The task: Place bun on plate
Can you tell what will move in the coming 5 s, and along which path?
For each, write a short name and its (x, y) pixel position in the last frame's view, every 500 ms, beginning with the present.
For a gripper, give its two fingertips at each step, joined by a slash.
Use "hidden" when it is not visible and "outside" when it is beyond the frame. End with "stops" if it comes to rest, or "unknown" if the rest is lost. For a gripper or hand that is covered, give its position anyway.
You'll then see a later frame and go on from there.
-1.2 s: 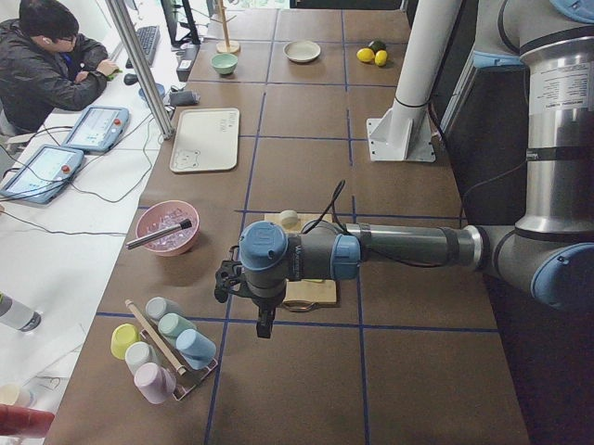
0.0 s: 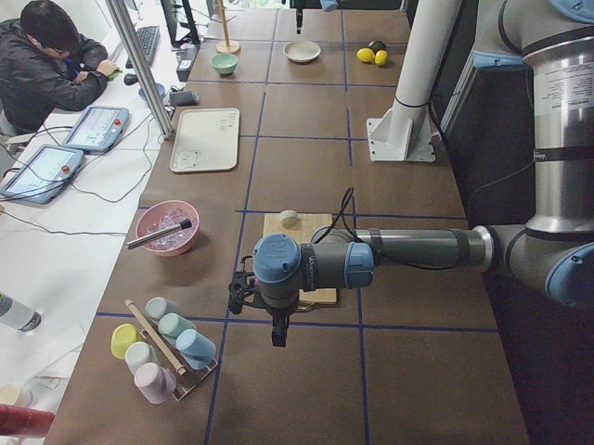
cream round plate: (302, 51) (300, 52) (299, 53) (297, 55) (288, 70) (292, 103) (297, 125) (298, 129) (300, 134) stops
robot's left gripper: (282, 338)/(286, 303) (283, 339)/(287, 303) (284, 339)/(287, 303) (285, 339)/(288, 303) (285, 339)/(288, 303) (285, 339)/(288, 303) (286, 340)/(289, 304) (288, 342)/(291, 306) (288, 341)/(291, 306) (282, 336)/(286, 300) (261, 324)/(271, 290)
robot's right gripper: (299, 34)/(298, 26) (303, 43)/(302, 37) (301, 44)/(301, 42) (297, 44)/(297, 44) (288, 60)/(288, 60) (292, 97)/(293, 97) (303, 117)/(303, 117) (304, 119)/(304, 119) (302, 120)/(305, 116) (289, 103)/(294, 94) (275, 65)/(276, 56)

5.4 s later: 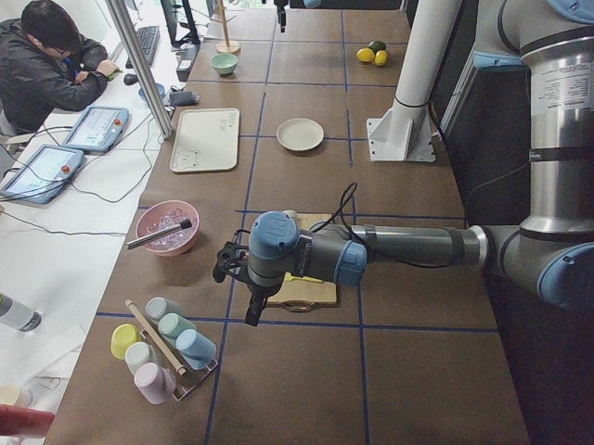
small white bun: (289, 218) hidden hidden hidden (289, 218) (289, 218) (288, 216) (290, 186) (293, 153) (297, 140) (300, 138)
robot's left gripper: (254, 318)/(266, 285) (247, 299)/(258, 268) (255, 253)/(264, 228) (271, 227)/(272, 205) (285, 227)/(285, 207) (291, 229)/(291, 213) (292, 222)/(292, 216) (286, 199)/(286, 194) (293, 158)/(292, 153) (303, 136)/(302, 132) (307, 137)/(305, 130)
robot's right gripper: (283, 32)/(280, 24) (301, 10)/(298, 2) (307, 8)/(304, 0) stops

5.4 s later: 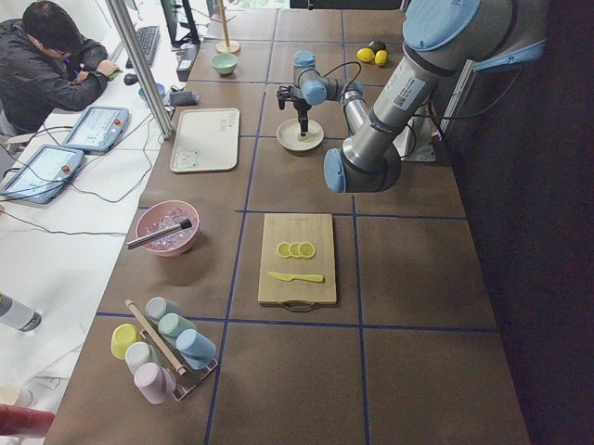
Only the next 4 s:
robot's left gripper: (304, 137)/(301, 123) (298, 157)/(301, 141) (282, 206)/(295, 187) (277, 274)/(289, 247) (287, 314)/(294, 282) (287, 327)/(291, 293) (290, 332)/(293, 298) stops

